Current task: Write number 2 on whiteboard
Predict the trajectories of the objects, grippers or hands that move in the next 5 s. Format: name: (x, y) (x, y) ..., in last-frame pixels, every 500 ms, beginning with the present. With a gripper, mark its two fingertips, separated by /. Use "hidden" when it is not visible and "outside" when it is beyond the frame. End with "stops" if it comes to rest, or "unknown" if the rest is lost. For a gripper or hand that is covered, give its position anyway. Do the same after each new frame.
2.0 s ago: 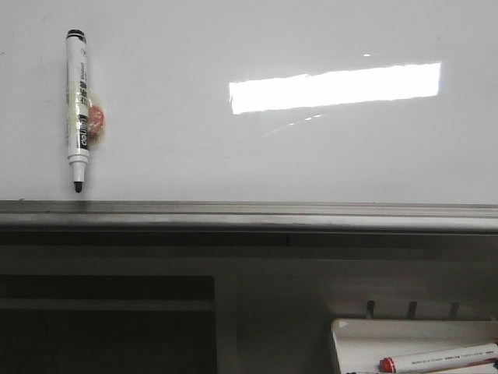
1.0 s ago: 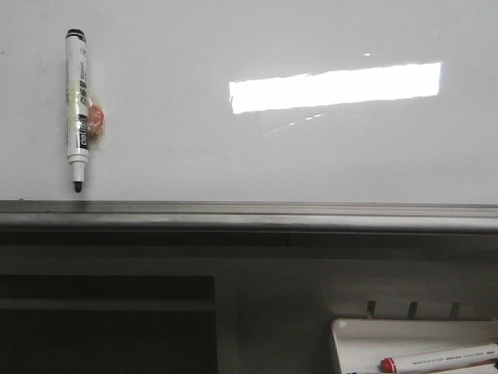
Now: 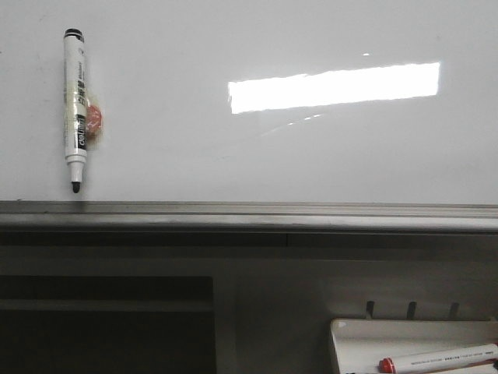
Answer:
white marker with black tip and taped red magnet: (77, 111) (77, 111) (77, 111) (77, 111) (77, 111) (77, 111) (77, 111) (89, 107) (91, 82) (82, 44) (108, 45)
left gripper: outside outside outside outside outside (93, 139)/(51, 87) (113, 148)/(86, 102) (111, 159)/(102, 115) (95, 149)/(76, 123) (72, 125)/(48, 89) (87, 131)/(65, 83)

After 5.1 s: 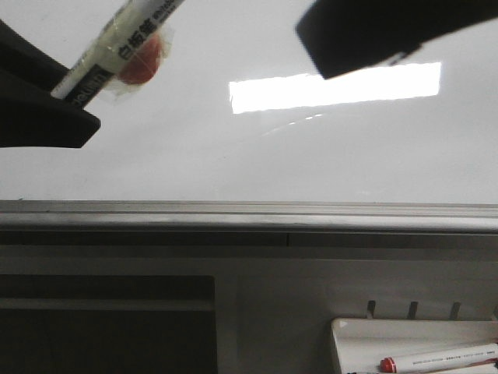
white marker with black tip and taped red magnet: (115, 47) (115, 61) (116, 75) (116, 89) (106, 93) (100, 77) (102, 70) (103, 51) (113, 1) (180, 4) (183, 23)
left gripper: (92, 133)/(70, 83) (92, 146)/(70, 96) (92, 159)/(70, 109) (93, 171)/(70, 122) (85, 175)/(63, 128) (82, 162)/(58, 116) (81, 161)/(61, 106) (80, 161)/(64, 93) outside outside outside
right gripper: (310, 53)/(335, 55) (244, 58)/(271, 59) (179, 63)/(208, 64) (114, 69)/(144, 69) (113, 70)/(140, 69) (113, 62)/(135, 62) (110, 46)/(133, 47) (111, 36)/(133, 37) outside outside outside

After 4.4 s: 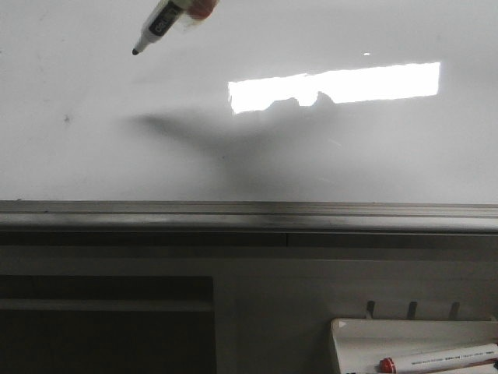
white marker with black tip and taped red magnet: (180, 1) (183, 19) (186, 37) (189, 55) (161, 88) (257, 82) (162, 35) (78, 13) (46, 19) (45, 24) (21, 28)
left gripper: outside outside outside outside outside outside outside (48, 114)/(9, 43) (54, 117)/(15, 58) (52, 115)/(16, 67) (38, 111)/(3, 75)
right gripper: outside outside outside (198, 32)/(215, 33) (167, 67)/(185, 65) (267, 62)/(284, 61) (179, 8)/(198, 5) outside (61, 0)/(79, 0) (59, 0)/(78, 0) outside

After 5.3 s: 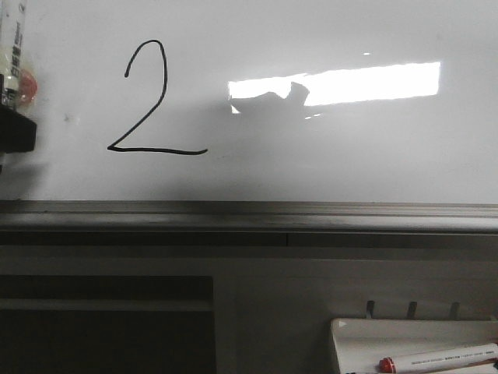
white marker with black tip and taped red magnet: (11, 69) (37, 76) (47, 81) (39, 83) (37, 85) (32, 84) stops
left gripper: (34, 137)/(3, 90) (59, 134)/(43, 80) (68, 132)/(63, 72) (63, 131)/(55, 69) (51, 116)/(33, 58) (26, 96)/(0, 43) outside outside outside outside outside

